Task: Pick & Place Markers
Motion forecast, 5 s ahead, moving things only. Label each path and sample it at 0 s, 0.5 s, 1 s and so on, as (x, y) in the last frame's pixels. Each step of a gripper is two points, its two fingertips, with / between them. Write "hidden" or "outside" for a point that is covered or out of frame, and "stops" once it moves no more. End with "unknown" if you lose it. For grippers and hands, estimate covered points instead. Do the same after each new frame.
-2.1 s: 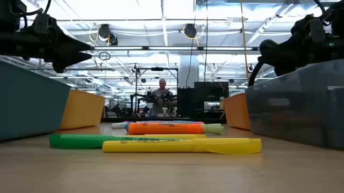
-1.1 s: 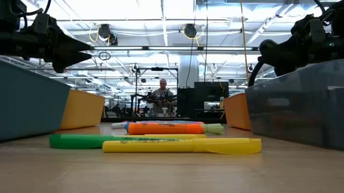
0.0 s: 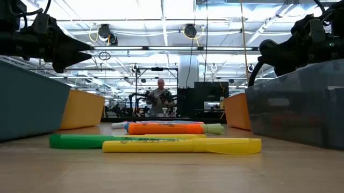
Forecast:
robot's right gripper: (263, 63)/(261, 67) (263, 63)/(261, 67) (263, 63)/(261, 67) (263, 63)/(261, 67) (263, 61)/(261, 66) (264, 35)/(262, 42) (260, 38)/(261, 44) (220, 45)/(225, 47) (194, 77)/(198, 77) (188, 108)/(192, 108) (190, 116)/(194, 116)

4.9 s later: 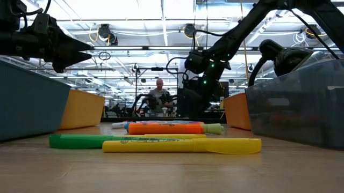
blue highlighter: (180, 122) (180, 122) (180, 122) (180, 122) (181, 121) (186, 97) (195, 75) (205, 55) (231, 52) (256, 63) (282, 66)
robot's right gripper: (190, 116)/(194, 116) (195, 117)/(199, 116) (195, 125)/(199, 124) (198, 124)/(200, 124) (199, 122)/(199, 122) (192, 95)/(192, 95) (199, 65)/(200, 65) (225, 53)/(225, 53) (253, 52)/(253, 52) (267, 69)/(267, 69) (339, 67)/(338, 68)

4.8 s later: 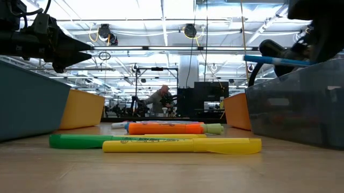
blue highlighter: (279, 61) (286, 73) (292, 91) (294, 117) (294, 129) stops
robot's right gripper: (314, 62)/(314, 63) (336, 65)/(334, 66) (333, 92)/(332, 92) (329, 85)/(327, 88) (290, 54)/(286, 58) (222, 27)/(222, 29) (184, 48)/(190, 51) (173, 97)/(179, 97) (182, 110)/(188, 109) (184, 119)/(189, 118) (186, 124)/(189, 124)

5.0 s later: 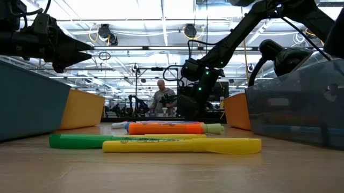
grey marker with green cap: (173, 122) (173, 122) (165, 78) (197, 20) (251, 25) (293, 46) (313, 63) (322, 68) (324, 71) (321, 85) (317, 108)
robot's right gripper: (186, 124)/(189, 124) (188, 123)/(188, 123) (182, 75)/(182, 75) (226, 20)/(226, 21) (285, 13)/(285, 14) outside outside outside outside outside outside

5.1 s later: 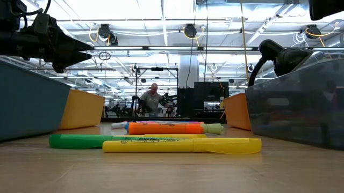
grey marker with green cap: (316, 113) (314, 122) (312, 132) stops
robot's left gripper: (92, 56)/(91, 48) (92, 56)/(91, 48) (92, 56)/(91, 48) (93, 48)/(91, 36) (94, 52)/(92, 39) (104, 34)/(105, 22) (147, 65)/(152, 62) (161, 106)/(164, 107) (162, 114)/(164, 116) (156, 124)/(157, 127) (162, 107)/(164, 111)
robot's right gripper: outside (294, 37)/(289, 44) outside (248, 5)/(245, 8) (248, 7)/(246, 9) (249, 4)/(247, 6) (245, 6)/(243, 7) (241, 11)/(241, 11) (240, 15)/(240, 15) stops

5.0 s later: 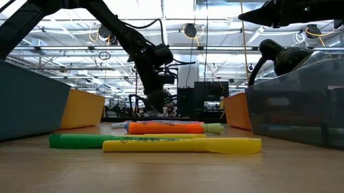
robot's left gripper: (162, 107)/(164, 111) (173, 82)/(179, 82) (173, 112)/(173, 112) (159, 117)/(160, 117) (168, 115)/(169, 115) (164, 122)/(164, 122) (165, 117)/(166, 116) (157, 116)/(157, 116) (158, 120)/(156, 121) (154, 122)/(151, 123) (140, 122)/(139, 123)
robot's right gripper: (240, 14)/(240, 14) (240, 11)/(240, 11) (240, 11)/(240, 11) (240, 10)/(240, 11) (240, 10)/(240, 10) (241, 4)/(241, 5) (241, 5)/(241, 6) (241, 8)/(240, 9) stops

